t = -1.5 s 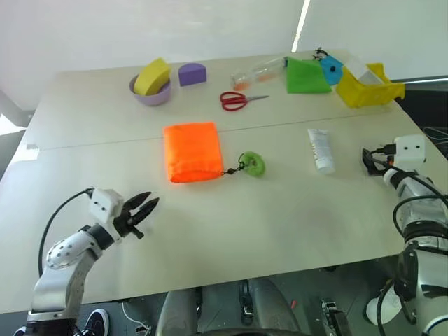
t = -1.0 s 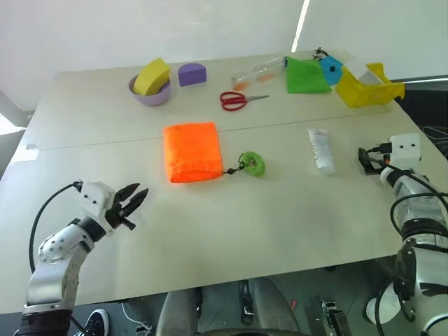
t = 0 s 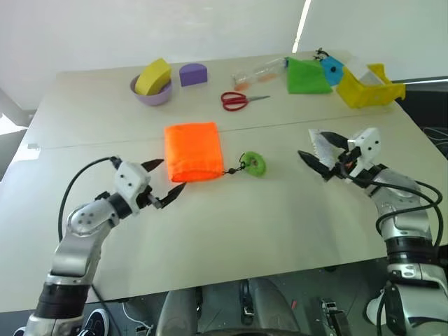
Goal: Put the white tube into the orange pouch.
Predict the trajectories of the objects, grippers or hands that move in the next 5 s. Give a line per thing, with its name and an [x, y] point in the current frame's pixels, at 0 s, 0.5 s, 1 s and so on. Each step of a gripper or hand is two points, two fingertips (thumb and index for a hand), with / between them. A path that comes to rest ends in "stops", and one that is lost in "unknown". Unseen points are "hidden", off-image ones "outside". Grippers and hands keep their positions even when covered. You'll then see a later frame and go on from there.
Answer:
white tube: [321, 150] [321, 150] [321, 150] [321, 150] [321, 150] [321, 150] [321, 150] [321, 150] [323, 150] [324, 150] [291, 177]
left gripper: [165, 160]/[186, 183] [176, 154]/[195, 179] [188, 148]/[204, 175] [189, 149]/[200, 170] [192, 163]/[195, 167] [192, 171]/[195, 174] [190, 173]/[194, 176] [204, 173]/[207, 176] [205, 170]/[208, 174] stops
right gripper: [298, 150]/[320, 132] [282, 163]/[302, 142] [266, 176]/[285, 151] [266, 176]/[284, 150] [266, 175]/[284, 149] [265, 175]/[284, 149] [265, 175]/[283, 150] [304, 148]/[332, 139] [316, 160]/[343, 155] [316, 162]/[337, 158] [292, 194]/[309, 183]

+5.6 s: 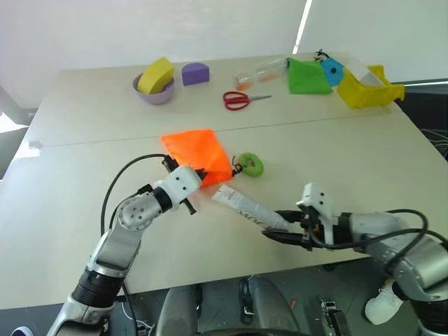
white tube: [251, 209] [243, 188] [237, 184] [226, 176] [215, 165] [210, 161] stops
left gripper: [204, 169]/[208, 172] [207, 169]/[210, 172] [211, 171]/[214, 174] [213, 173]/[216, 177] [214, 172]/[217, 175] [214, 170]/[217, 173] [215, 173]/[217, 176] [213, 172]/[215, 176] [208, 173]/[211, 177] stops
right gripper: [262, 232]/[274, 212] [247, 206]/[262, 191] [236, 201]/[254, 188] [230, 192]/[245, 179] [220, 182]/[235, 168] [214, 180]/[228, 165] [215, 179]/[230, 162] [216, 176]/[236, 158] [230, 168]/[250, 154] [241, 165]/[261, 152] [241, 175]/[259, 158]

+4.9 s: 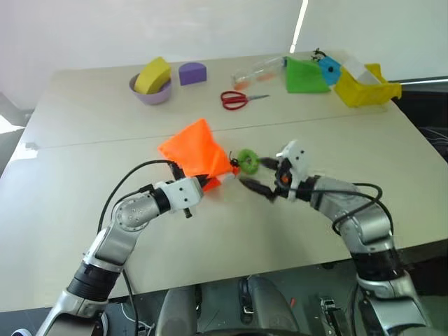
orange drawstring pouch: [197, 153] [199, 153] [199, 153] [200, 155] [200, 156] [202, 157] stops
green ring on drawstring: [248, 162] [251, 162] [255, 161] [268, 167] [284, 176] [284, 171] [283, 166] [280, 166] [277, 166] stops
left gripper: [208, 174]/[211, 178] [209, 176]/[212, 180] [210, 176]/[213, 180] [211, 180]/[214, 184] [213, 185]/[215, 188] [224, 163]/[231, 180] [236, 142]/[247, 172] [249, 150]/[257, 178] [262, 160]/[264, 186] [263, 163]/[264, 183] [265, 166]/[265, 177]
right gripper: [239, 179]/[258, 160] [249, 156]/[267, 149] [255, 160]/[262, 155] [268, 165]/[272, 162] [283, 172]/[288, 169] [283, 167]/[288, 165] [283, 162]/[288, 160] [281, 162]/[285, 159] [277, 162]/[281, 160] stops
human hand: outside outside outside outside outside outside outside outside [432, 120]/[426, 123] [438, 129]/[433, 132] [440, 130]/[436, 133]

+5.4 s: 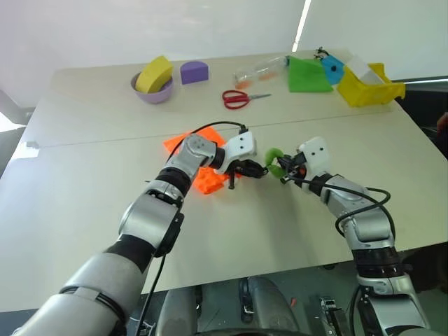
green ring on drawstring: [276, 162] [275, 160] [274, 159] [274, 159] [274, 159] [274, 159] [274, 160] [274, 166] [275, 172] [274, 169] [273, 167]
left gripper: [266, 168]/[266, 172] [266, 158]/[269, 172] [258, 158]/[261, 174] [257, 160]/[260, 176] [260, 164]/[261, 172] [260, 162]/[262, 171] [257, 149]/[263, 174] [260, 155]/[264, 180] [262, 161]/[265, 187] [262, 166]/[262, 181] [263, 170]/[262, 176]
human hand: [442, 130]/[438, 133] [440, 132]/[436, 135] outside outside [440, 136]/[436, 138] [441, 136]/[436, 139] [440, 134]/[435, 136] [430, 124]/[424, 126] [420, 114]/[413, 116] [427, 126]/[421, 129] outside

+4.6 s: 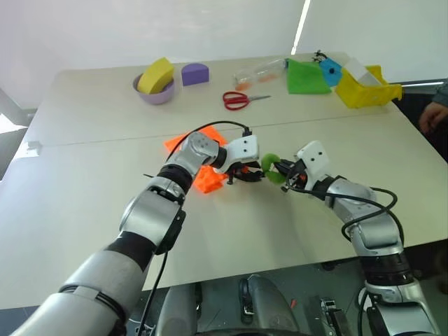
orange drawstring pouch: [205, 158] [205, 158] [205, 158] [205, 158] [206, 157] [206, 155] [207, 155] [207, 155] [208, 156] [211, 158] [214, 144]
white tube: [211, 165] [211, 165] [211, 165] [211, 165] [212, 163] [211, 164] [212, 164] [212, 165] [213, 165] [216, 165] [220, 141]
green ring on drawstring: [274, 168] [273, 167] [275, 163] [288, 158] [297, 153] [298, 153] [299, 148] [300, 142] [298, 134] [300, 127] [311, 116]
left gripper: [262, 167]/[262, 178] [263, 171]/[262, 175] [262, 170]/[262, 174] [262, 168]/[262, 172] [256, 167]/[255, 171] [240, 171]/[239, 175] [238, 171]/[237, 175] [236, 171]/[235, 175] [233, 168]/[232, 173] [234, 161]/[234, 165] [240, 115]/[240, 120]
right gripper: [273, 164]/[277, 161] [273, 162]/[277, 160] [276, 159]/[280, 157] [289, 155]/[293, 153] [298, 150]/[302, 148] [299, 150]/[303, 148] [300, 145]/[305, 142] [302, 140]/[306, 137] [300, 132]/[305, 129] [301, 124]/[305, 121] [313, 114]/[317, 112]
human hand: [430, 129]/[424, 132] outside [445, 133]/[443, 136] [435, 132]/[430, 135] [442, 130]/[438, 133] [439, 127]/[434, 129] [441, 126]/[437, 128] stops

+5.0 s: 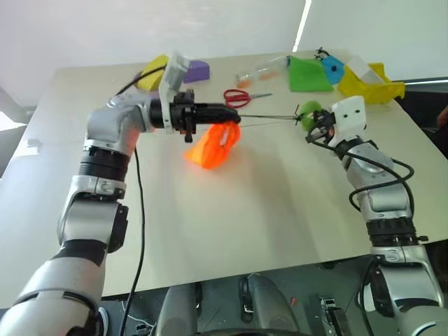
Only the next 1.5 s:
orange drawstring pouch: [214, 144] [219, 168] [224, 170] [223, 170]
green ring on drawstring: [311, 116] [317, 127] [326, 139] [305, 145]
left gripper: [240, 115]/[240, 120] [226, 169]/[225, 176] [220, 165]/[220, 183] [216, 129]/[223, 153]
right gripper: [313, 114]/[317, 112] [319, 125]/[323, 123] [326, 137]/[335, 134] [305, 141]/[330, 137]

